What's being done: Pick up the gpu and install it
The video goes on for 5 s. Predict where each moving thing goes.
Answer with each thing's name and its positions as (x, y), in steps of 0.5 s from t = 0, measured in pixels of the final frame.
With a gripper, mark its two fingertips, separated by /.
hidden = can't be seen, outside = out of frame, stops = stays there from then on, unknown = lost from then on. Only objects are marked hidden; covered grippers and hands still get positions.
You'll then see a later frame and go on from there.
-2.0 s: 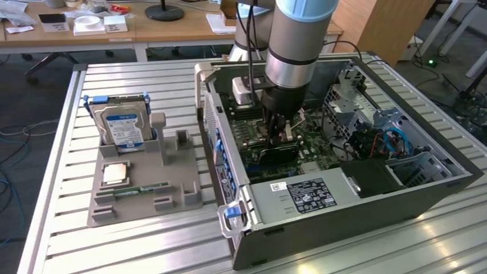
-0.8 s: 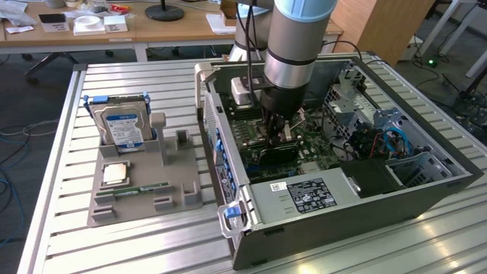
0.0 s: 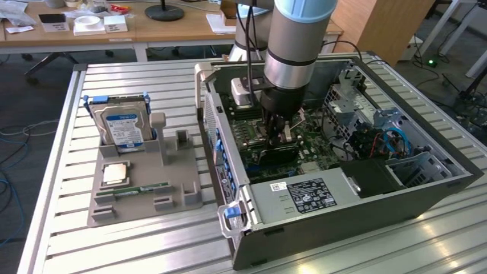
gripper: (232, 149)/(232, 149) (232, 149)/(232, 149) (232, 149)/(232, 149) (232, 149)/(232, 149) (232, 148)/(232, 149) (232, 145)/(232, 146) (233, 142)/(233, 142) (235, 138)/(235, 138) stops

